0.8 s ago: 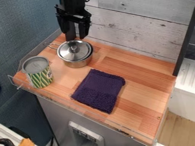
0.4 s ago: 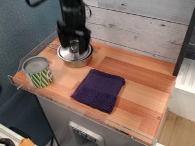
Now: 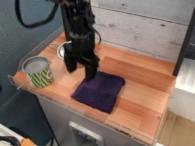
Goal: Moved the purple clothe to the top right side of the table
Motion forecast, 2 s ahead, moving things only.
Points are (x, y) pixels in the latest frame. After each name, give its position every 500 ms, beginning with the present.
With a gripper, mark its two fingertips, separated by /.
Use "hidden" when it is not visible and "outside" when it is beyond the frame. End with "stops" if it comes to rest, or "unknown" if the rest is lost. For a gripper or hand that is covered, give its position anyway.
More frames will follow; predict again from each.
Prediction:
purple cloth: (99, 90) (103, 87) (120, 78) (136, 70) (136, 70)
black robot gripper: (71, 72)/(89, 80) (83, 85)/(101, 94) (104, 78)/(122, 87) (123, 67)/(142, 74) (126, 62)/(145, 64)

